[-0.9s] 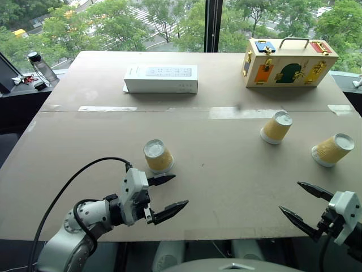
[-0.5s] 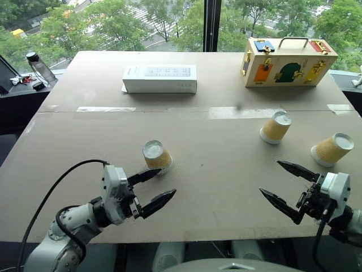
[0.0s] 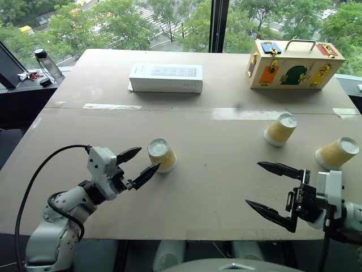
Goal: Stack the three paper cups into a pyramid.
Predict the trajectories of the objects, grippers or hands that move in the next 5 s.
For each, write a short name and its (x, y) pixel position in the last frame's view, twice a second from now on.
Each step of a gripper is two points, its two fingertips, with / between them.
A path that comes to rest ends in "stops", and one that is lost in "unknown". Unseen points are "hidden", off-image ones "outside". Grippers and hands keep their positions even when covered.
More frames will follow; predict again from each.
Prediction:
yellow paper cup: (158, 156) (161, 152) (184, 140) (192, 137) (191, 138) (191, 138) (191, 138) (191, 138) (191, 138) (188, 138) (187, 138)
yellow paper cup: (333, 151) (333, 151) (333, 151) (333, 151) (333, 151) (333, 151) (333, 151) (310, 146) (242, 148) (216, 143) (212, 142)
left gripper: (142, 148)/(161, 163) (154, 146)/(166, 151) (178, 133)/(189, 140) (185, 123)/(197, 136) (183, 126)/(194, 145) (195, 144)/(200, 173) (200, 151)/(203, 184) (193, 149)/(200, 180) (166, 156)/(175, 181) (152, 160)/(162, 183) (149, 159)/(160, 183)
right gripper: (257, 163)/(245, 199) (263, 167)/(247, 199) (269, 165)/(249, 195) (278, 157)/(253, 182) (298, 145)/(274, 163) (334, 140)/(320, 151) (340, 139)/(329, 147) (324, 133)/(306, 140) (252, 132)/(237, 146) (222, 127)/(209, 142) (221, 123)/(208, 144)

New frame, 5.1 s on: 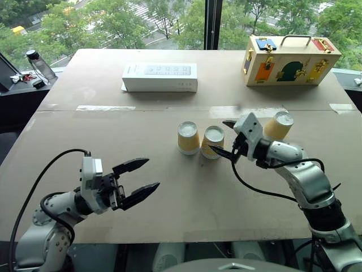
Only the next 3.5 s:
yellow paper cup: (277, 128) (277, 128) (264, 124) (200, 111) (198, 122) (199, 122) (203, 120) (205, 124)
left gripper: (149, 159)/(160, 182) (163, 159)/(172, 187) (165, 158)/(174, 187) (135, 155)/(147, 175) (133, 162)/(145, 181) (135, 160)/(147, 180) (145, 161)/(159, 179) (143, 166)/(157, 182)
right gripper: (222, 122)/(208, 145) (258, 117)/(244, 129) (268, 111)/(254, 117) (206, 89)/(186, 110) (200, 103)/(184, 125) (203, 103)/(187, 133) (248, 117)/(232, 142) (282, 151)/(265, 174)

